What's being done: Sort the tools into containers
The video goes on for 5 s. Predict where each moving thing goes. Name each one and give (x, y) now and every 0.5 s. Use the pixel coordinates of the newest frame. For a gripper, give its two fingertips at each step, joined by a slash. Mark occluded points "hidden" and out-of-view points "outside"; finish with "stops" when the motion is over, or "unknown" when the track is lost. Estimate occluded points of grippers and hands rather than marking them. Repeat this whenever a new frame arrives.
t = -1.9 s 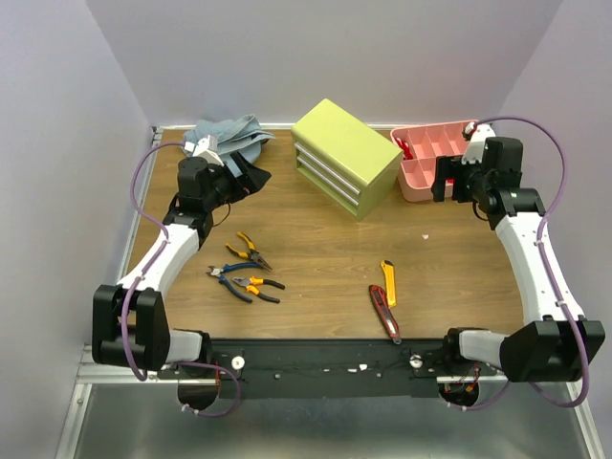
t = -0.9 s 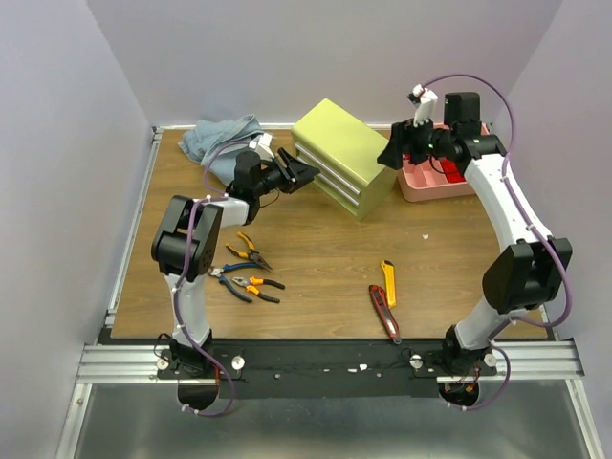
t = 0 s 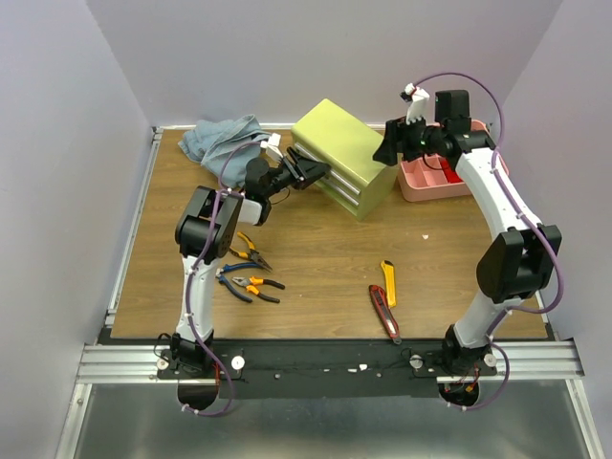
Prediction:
yellow-handled needle-nose pliers: (249, 251) (249, 251) (249, 251) (249, 251) (249, 251) (249, 251) (249, 251) (250, 251) (254, 238) (276, 196) (303, 175)
upper green drawer: (331, 169) (331, 170) (326, 174) (318, 180) stops
robot's left gripper: (324, 171)/(328, 165) (327, 167)/(328, 165) (316, 174)/(317, 172) (296, 188)/(298, 185) (257, 203)/(269, 200) (237, 244)/(247, 255) (241, 244)/(242, 258) (247, 254)/(246, 262) (246, 256)/(246, 257) (270, 198)/(270, 198) (296, 171)/(296, 171)
robot's right gripper: (373, 157)/(392, 149) (375, 160)/(394, 152) (374, 160)/(394, 153) (374, 160)/(393, 152) (377, 167)/(398, 157) (383, 185)/(404, 173) (385, 192)/(407, 179) (385, 192)/(407, 178) (384, 193)/(407, 181) (385, 192)/(408, 179) (387, 191)/(411, 178)

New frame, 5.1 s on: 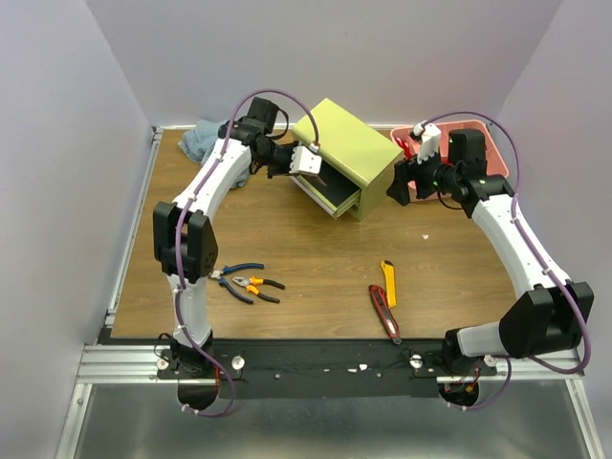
yellow-handled needle-nose pliers: (306, 173) (319, 180) (321, 182) (322, 183) (322, 183) (322, 183) (322, 183) (322, 183) (322, 183) hidden (320, 185)
blue-handled cutting pliers: (234, 280) (234, 280) (234, 280) (234, 280) (234, 280) (234, 280) (241, 260) (281, 223) (320, 185) hidden hidden
robot's left gripper: (299, 173)/(299, 173) (316, 167)/(314, 177) (292, 160)/(293, 178) (256, 270)/(255, 284) (257, 255)/(257, 266) (252, 264)/(252, 272) (258, 248)/(258, 248) (310, 173)/(310, 173) (334, 152)/(334, 152) (333, 176)/(333, 176) (339, 165)/(338, 181)

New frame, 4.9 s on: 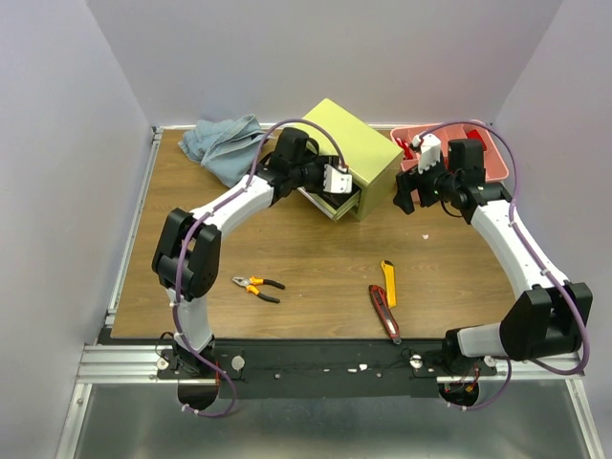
orange and black combination pliers: (259, 288) (259, 288) (259, 288) (259, 288) (259, 288) (259, 288) (259, 287) (280, 222) (303, 180) (309, 174) (310, 174)
robot's left gripper: (338, 168)/(337, 184) (347, 149)/(346, 158) (335, 182)/(335, 195) (338, 178)/(338, 188) (317, 184)/(317, 199) (278, 265)/(278, 279) (272, 277)/(271, 285) (293, 228)/(293, 228) (310, 158)/(310, 158) (313, 160)/(313, 160) (322, 162)/(320, 174)

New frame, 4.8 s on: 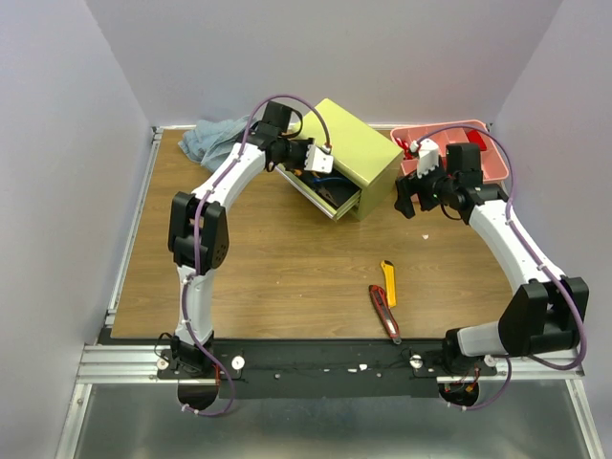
upper green drawer: (317, 182) (317, 182) (317, 182) (318, 177) (321, 169) (323, 161) stops
robot's left gripper: (316, 162)/(316, 162) (317, 150)/(318, 168) (285, 174)/(285, 174) (296, 192)/(296, 192) (310, 188)/(310, 188) (320, 170)/(320, 170) (309, 174)/(317, 176) (300, 177)/(309, 170) (306, 170)/(312, 163) (312, 165)/(316, 160) (312, 167)/(314, 164)
robot's right gripper: (397, 205)/(421, 190) (401, 206)/(426, 190) (398, 171)/(412, 165) (390, 155)/(390, 155) (378, 160)/(378, 160) (373, 130)/(373, 130) (353, 136)/(369, 129) stops

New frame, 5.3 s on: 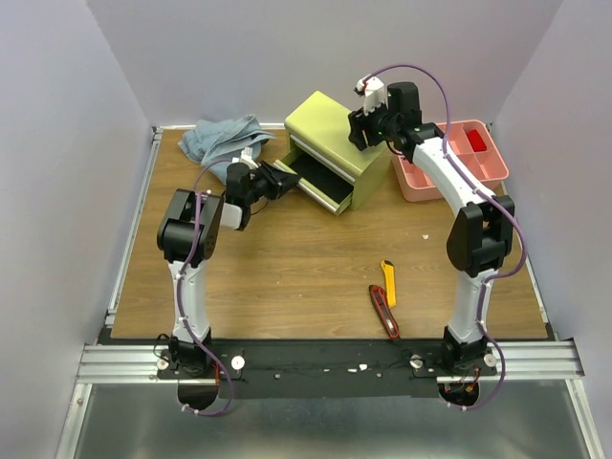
yellow utility knife: (389, 283) (389, 283) (389, 283) (389, 281) (389, 270) (341, 162) (306, 183) stops
robot's left gripper: (296, 179)/(297, 176) (272, 178)/(281, 167) (251, 208)/(264, 198) (223, 216)/(236, 204) (221, 219)/(233, 206) (220, 211)/(232, 199) stops
robot's right gripper: (351, 139)/(367, 128) (377, 164)/(396, 150) (384, 247)/(402, 238) (379, 276)/(398, 272) (388, 258)/(388, 258) (340, 153)/(340, 153) (307, 176)/(317, 165) (358, 240)/(369, 225) (376, 296)/(389, 278) (374, 312)/(387, 295) (371, 284)/(371, 284)

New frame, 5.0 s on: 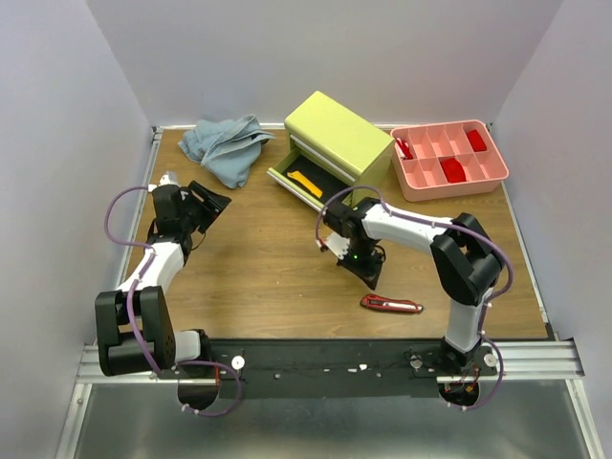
yellow utility knife: (304, 184) (304, 184) (304, 184) (304, 184) hidden (304, 184) (303, 185) (305, 183) (314, 174) hidden hidden
red and black utility knife: (391, 304) (391, 304) (391, 304) (385, 293) (331, 208) (317, 175) (312, 175) (313, 174) (319, 167) hidden hidden
lower green drawer: (310, 185) (310, 185) (310, 185) (310, 185) (310, 185) (310, 185) (310, 185) (311, 183) (317, 178) (322, 173) (322, 173)
robot's left gripper: (218, 212)/(229, 199) (218, 212)/(229, 198) (218, 215)/(229, 201) (217, 217)/(227, 204) (216, 209)/(228, 196) (219, 213)/(232, 202) (252, 206)/(265, 198) (284, 193)/(284, 193) (312, 188)/(312, 188) (333, 186)/(333, 186) (330, 188)/(334, 185)
robot's right gripper: (373, 287)/(373, 287) (384, 302)/(392, 280) (386, 311)/(391, 288) (379, 296)/(381, 285) (318, 206)/(322, 194) (313, 172)/(319, 161) (306, 173)/(319, 154) (354, 97)/(354, 97) (356, 113)/(356, 113) (360, 115)/(360, 115) (362, 120)/(362, 120)

